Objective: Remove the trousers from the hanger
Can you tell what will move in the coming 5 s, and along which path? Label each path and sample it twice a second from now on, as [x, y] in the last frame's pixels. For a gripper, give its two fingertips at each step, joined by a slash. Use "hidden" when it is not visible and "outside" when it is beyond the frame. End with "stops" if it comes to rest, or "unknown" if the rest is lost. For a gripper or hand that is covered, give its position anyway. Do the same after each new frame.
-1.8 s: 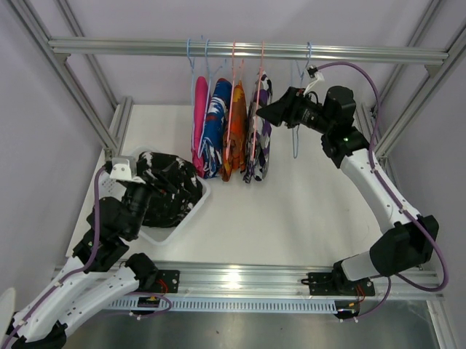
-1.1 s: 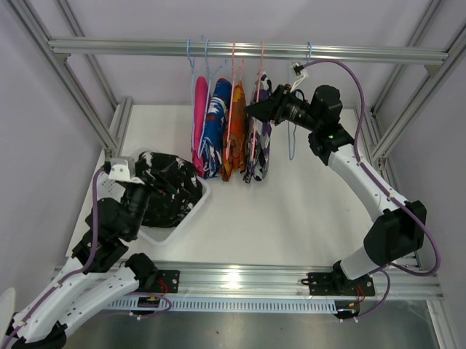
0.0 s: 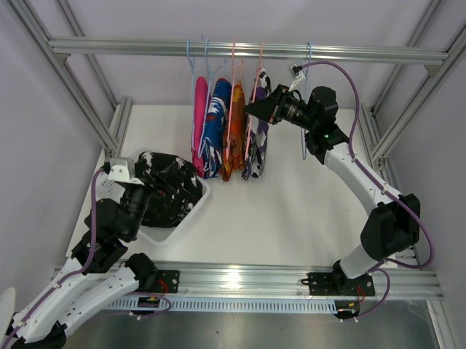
purple camouflage trousers: [256, 127] [255, 130] [255, 130] [256, 127] [258, 129] [263, 129] [265, 141] [267, 154] [270, 176] [274, 198] [273, 200]
pink wire hanger: [253, 104] [252, 104] [252, 102] [253, 100] [257, 100] [261, 101] [266, 113] [272, 127] [271, 165] [269, 203] [269, 206]
left gripper: [176, 164]/[176, 192] [176, 164]/[176, 192] [176, 164]/[176, 192] [176, 164]/[176, 192] [176, 164]/[176, 193] [174, 165]/[174, 194] [178, 169]/[178, 196] [182, 175]/[184, 199] [194, 183]/[199, 199] [205, 191]/[215, 199] [194, 205]/[219, 211]
right gripper: [245, 107]/[247, 111] [244, 106]/[246, 109] [244, 103]/[246, 106] [244, 101]/[247, 105] [248, 101]/[250, 105] [251, 102]/[253, 106] [256, 115]/[258, 119] [262, 131]/[264, 135] [274, 144]/[278, 150] [287, 157]/[293, 165] [278, 171]/[279, 187]

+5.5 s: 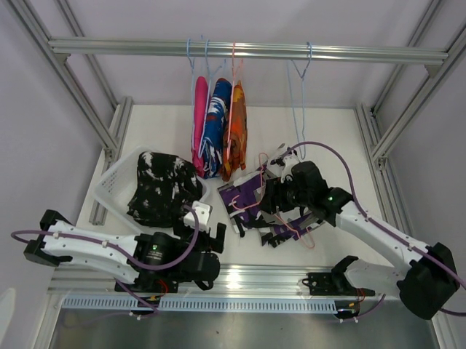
purple camouflage trousers: [272, 200] [272, 200] [272, 200] [272, 200] [271, 200] [271, 200] [266, 201] [258, 204] stops
pink wire hanger: [269, 206] [269, 206] [270, 207] [272, 209] [270, 210] [268, 212] [264, 204] [268, 197] stops
left gripper: [181, 219]/[222, 225] [182, 218]/[216, 225] [183, 219]/[213, 226] [183, 220]/[214, 227] [182, 220]/[213, 227] [181, 220]/[212, 228] [183, 221]/[214, 229] [187, 222]/[220, 233] [198, 224]/[242, 244] [225, 221]/[271, 246] [241, 216]/[276, 238]
right gripper: [266, 186]/[262, 210] [261, 186]/[256, 210] [258, 188]/[253, 213] [259, 193]/[254, 218] [261, 199]/[257, 218] [260, 208]/[260, 216] [255, 194]/[256, 199] [260, 182]/[261, 186] [259, 174]/[261, 178] [254, 175]/[256, 180] [255, 176]/[257, 181]

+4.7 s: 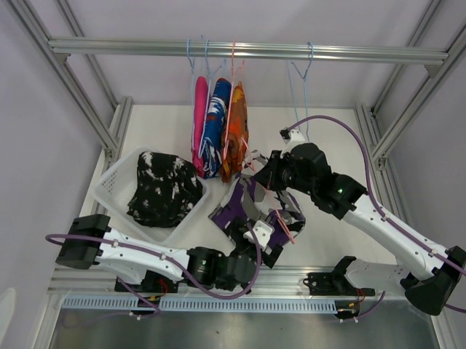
purple camouflage trousers: [258, 206] [258, 204] [256, 206] [248, 215] [241, 222] [240, 224] [248, 222] [245, 220] [244, 216] stops
pink wire hanger: [268, 193] [270, 194] [269, 197] [265, 200] [263, 204] [266, 207] [272, 201] [268, 199] [268, 199] [269, 202] [269, 205]
left gripper: [235, 220]/[281, 247] [244, 214]/[274, 233] [247, 209]/[265, 222] [239, 203]/[253, 215] [230, 201]/[243, 215] [220, 209]/[240, 229] [215, 228]/[248, 251] [231, 232]/[273, 264] [243, 230]/[277, 254] [255, 223]/[275, 237] [260, 215]/[269, 222]
right gripper: [253, 175]/[256, 180] [256, 177]/[258, 181] [257, 179]/[260, 183] [256, 182]/[258, 186] [258, 187]/[260, 191] [264, 191]/[266, 195] [268, 184]/[270, 188] [263, 182]/[265, 187] [260, 183]/[262, 187] [260, 185]/[262, 190] [260, 189]/[262, 193]

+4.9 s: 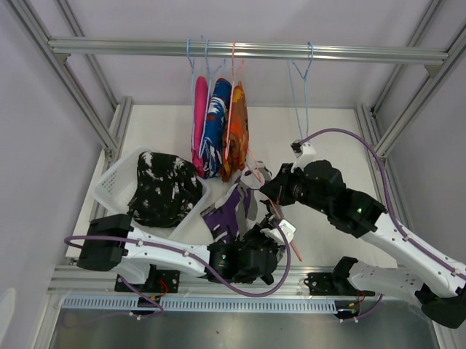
purple camouflage trousers: [243, 213] [247, 222] [236, 222] [215, 207] [196, 199] [157, 190] [134, 190] [121, 199] [113, 204] [120, 202] [138, 196]
pink wire hanger: [270, 204] [267, 207] [255, 207] [249, 206] [248, 207] [252, 215] [253, 216] [255, 217] [256, 218] [257, 219] [260, 219]
left gripper: [265, 217]/[275, 224] [244, 211]/[251, 216] [210, 198]/[216, 203] [186, 178]/[190, 185] [161, 160]/[164, 169] [115, 155]/[118, 165] [89, 167]/[92, 176] [84, 185]/[88, 193] [83, 192]/[88, 200] [104, 195]/[109, 203] [139, 189]/[145, 196]
right gripper: [259, 188]/[261, 192] [261, 193]/[263, 197] [257, 194]/[259, 199] [258, 200]/[260, 204] [258, 206]/[261, 211] [264, 211]/[266, 215] [266, 211]/[268, 215] [267, 211]/[270, 216] [267, 212]/[270, 217] [269, 212]/[271, 217] [271, 212]/[274, 216]

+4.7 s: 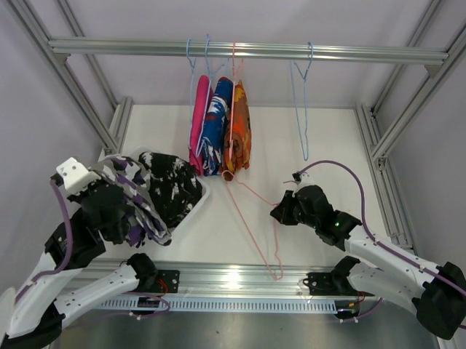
purple camouflage trousers: [127, 200] [148, 192] [162, 185] [164, 182] [166, 179] [166, 179] [169, 172] stops
pink wire hanger: [258, 219] [261, 219] [263, 220] [264, 222] [265, 222] [266, 224] [268, 223] [271, 224] [279, 217] [283, 215] [282, 191]
left gripper: [122, 197]/[127, 204] [155, 182]/[162, 188] [183, 165]/[190, 170] [152, 135]/[172, 153] [141, 127]/[168, 151] [160, 155]/[179, 174] [173, 154]/[185, 172] [171, 159]/[184, 177] [168, 139]/[190, 161] [171, 135]/[192, 161] [170, 146]/[187, 173]
right gripper: [270, 212]/[272, 216] [272, 212]/[275, 216] [275, 211]/[277, 215] [275, 214]/[277, 218] [276, 213]/[278, 217] [277, 214]/[280, 219] [278, 214]/[280, 218] [280, 214]/[282, 219] [286, 208]/[288, 212] [289, 206]/[292, 210] [285, 183]/[288, 187]

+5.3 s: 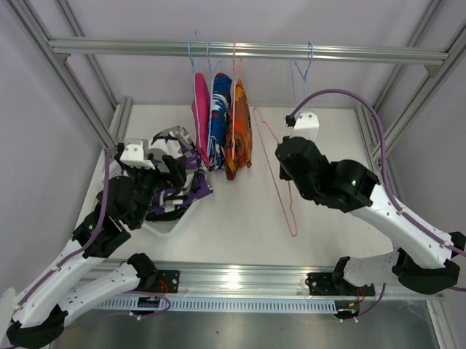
pink wire hanger: [280, 167] [289, 141] [293, 121] [291, 111] [293, 101] [297, 90] [294, 86] [291, 90] [292, 97] [293, 100] [293, 101]
right gripper: [281, 161]/[285, 164] [288, 127]/[292, 130] [292, 102]/[296, 104] [291, 93]/[294, 96] [291, 84]/[295, 87] [296, 76]/[299, 79] [293, 71]/[297, 74] [287, 74]/[292, 76] [284, 78]/[292, 80] [283, 92]/[295, 93] [284, 109]/[298, 111]

